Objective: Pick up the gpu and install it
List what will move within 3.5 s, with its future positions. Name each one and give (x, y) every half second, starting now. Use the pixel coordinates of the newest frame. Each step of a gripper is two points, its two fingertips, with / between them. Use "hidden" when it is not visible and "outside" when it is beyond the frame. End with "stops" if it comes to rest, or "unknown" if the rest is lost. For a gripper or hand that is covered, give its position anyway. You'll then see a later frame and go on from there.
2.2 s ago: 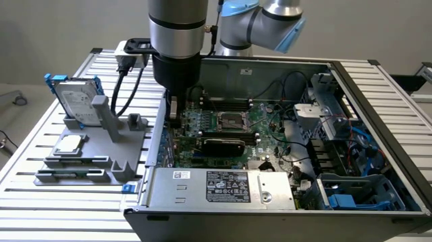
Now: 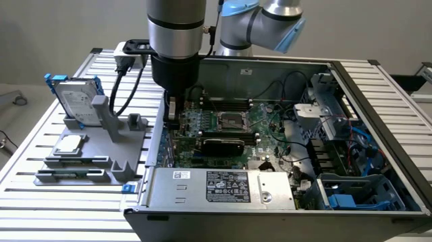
gripper: (175, 128)/(175, 128) (175, 128)/(175, 128) (176, 126)/(176, 127) (179, 124)/(179, 124) (188, 124)/(188, 124) (199, 124)/(199, 124) (210, 123)/(210, 124) (216, 123)/(216, 123)

